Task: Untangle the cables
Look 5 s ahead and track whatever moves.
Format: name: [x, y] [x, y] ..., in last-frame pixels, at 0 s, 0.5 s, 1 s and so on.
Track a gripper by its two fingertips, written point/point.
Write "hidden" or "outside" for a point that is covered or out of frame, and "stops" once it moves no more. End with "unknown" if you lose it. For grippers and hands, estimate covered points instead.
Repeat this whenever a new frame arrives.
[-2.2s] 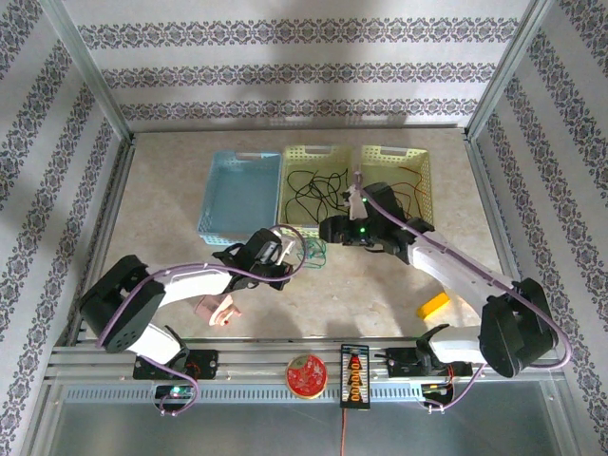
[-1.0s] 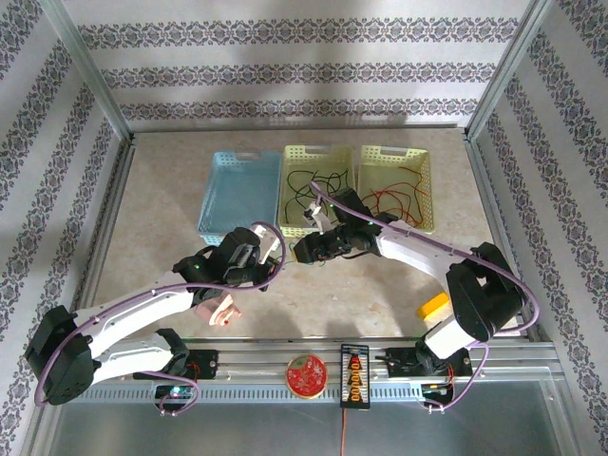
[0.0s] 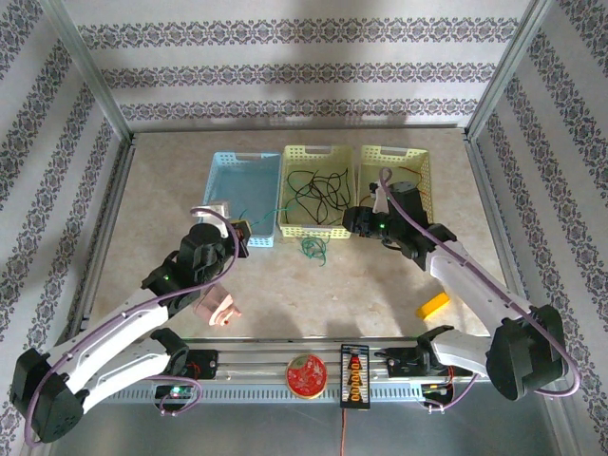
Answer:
short green cable: [265, 214] [249, 191] [249, 195] [250, 199] stops
robot's left gripper: [245, 222]/[245, 222] [229, 204]/[229, 204] [222, 191]/[249, 181] [251, 221]/[280, 222] [245, 223]/[275, 221] [259, 225]/[288, 227] [295, 240]/[319, 249] [308, 241]/[325, 248] [310, 249]/[311, 249] [311, 255]/[311, 255] [314, 257]/[314, 257]
robot's right gripper: [344, 217]/[354, 219] [344, 218]/[356, 220] [342, 226]/[354, 227] [317, 259]/[329, 257] [314, 263]/[325, 260] [327, 261]/[327, 261] [333, 255]/[335, 255] [341, 252]/[343, 252] [344, 251]/[347, 251] [335, 254]/[345, 252] [327, 252]/[337, 251]

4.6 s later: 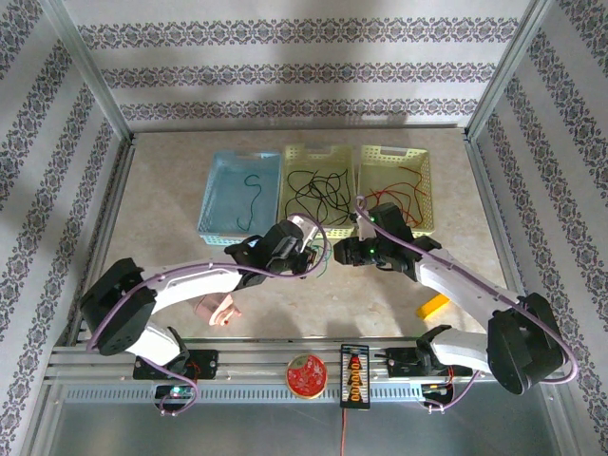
green cable: [317, 256] [314, 257] [313, 256] [314, 255] [314, 253] [314, 253] [314, 252] [313, 249] [317, 237] [309, 234] [259, 214]
green cable: [319, 250] [315, 252] [315, 250] [317, 250] [319, 247] [319, 245] [319, 245] [320, 240] [340, 232] [354, 220] [371, 208]
robot's left gripper: [313, 253]/[313, 253] [314, 256]/[314, 256] [312, 254]/[312, 255] [311, 254]/[311, 254] [308, 250]/[308, 250] [309, 250]/[309, 250] [309, 249]/[309, 249] [304, 246]/[304, 246] [302, 244]/[302, 244] [294, 238]/[295, 238] [258, 227]/[258, 227]
robot's right gripper: [334, 252]/[344, 251] [326, 251]/[336, 251] [325, 242]/[335, 243] [319, 242]/[327, 243] [331, 244]/[332, 244] [331, 240]/[336, 240] [329, 240]/[334, 241] [336, 231]/[336, 231] [370, 215]/[370, 215] [397, 210]/[397, 210] [422, 210]/[422, 210]

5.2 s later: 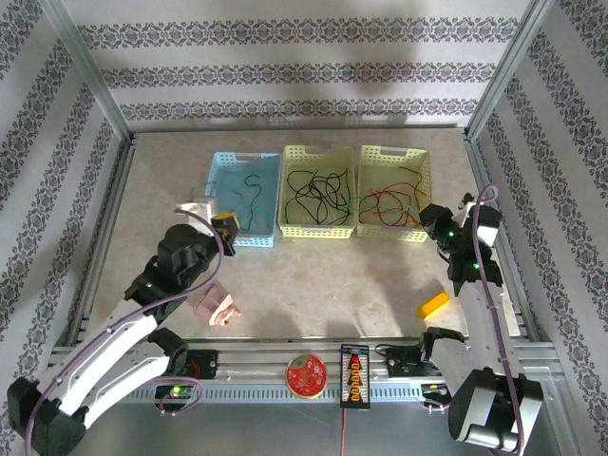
short green cable: [250, 202] [250, 202] [252, 202] [253, 202] [253, 202] [253, 202] [253, 202] [256, 195] [264, 186] stops
green cable: [228, 201] [227, 199] [240, 207] [249, 212] [250, 212] [251, 212] [251, 212] [255, 204] [263, 196] stops
green cable: [379, 203] [334, 209] [325, 217] [302, 217] [258, 203] [240, 198] [240, 198] [245, 192] [251, 185] stops
blue plastic basket: [240, 199] [240, 199] [240, 199] [240, 199] [240, 199] [240, 199] [240, 199] [246, 190] [253, 182] stops
yellow basket with red cables: [395, 192] [395, 192] [395, 192] [395, 192] [395, 192] [395, 192] [395, 192] [397, 186] [402, 182] stops
robot's left gripper: [234, 215]/[234, 215] [220, 207]/[220, 207] [230, 196]/[251, 193] [178, 209]/[205, 197] [170, 231]/[198, 216] [164, 232]/[196, 217] [136, 246]/[170, 229] [154, 236]/[187, 228] [167, 216]/[201, 212] [174, 216]/[207, 214] [174, 216]/[207, 214]
robot's right gripper: [423, 209]/[423, 209] [389, 198]/[389, 198] [368, 202]/[368, 202] [325, 191]/[325, 191] [267, 160]/[273, 161] [303, 161]/[319, 163] [392, 216]/[428, 219] [407, 208]/[441, 214] [403, 205]/[435, 208] [397, 202]/[429, 204] [395, 203]/[426, 204]

